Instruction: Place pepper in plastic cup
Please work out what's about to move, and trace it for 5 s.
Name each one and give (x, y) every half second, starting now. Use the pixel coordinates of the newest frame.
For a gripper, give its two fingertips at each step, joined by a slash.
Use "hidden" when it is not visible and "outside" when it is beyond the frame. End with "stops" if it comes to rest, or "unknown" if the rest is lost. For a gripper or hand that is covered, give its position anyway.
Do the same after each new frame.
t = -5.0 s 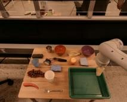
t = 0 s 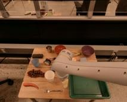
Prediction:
robot's right gripper: (65, 86)/(57, 72) (59, 88)/(50, 74) (56, 89)/(47, 75) (52, 89)/(43, 76) (51, 89)/(42, 77) (51, 90)/(41, 79) (50, 91)/(41, 80) (50, 90)/(41, 80) (50, 91)/(40, 80) (46, 92)/(37, 81) (42, 92)/(35, 80)

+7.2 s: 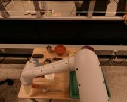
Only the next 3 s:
robot's right gripper: (27, 93)/(20, 81) (29, 91)/(23, 78) (30, 90)/(24, 78) (30, 90)/(25, 79) (30, 89)/(26, 80) (29, 86)/(27, 82) (30, 84)/(29, 83)

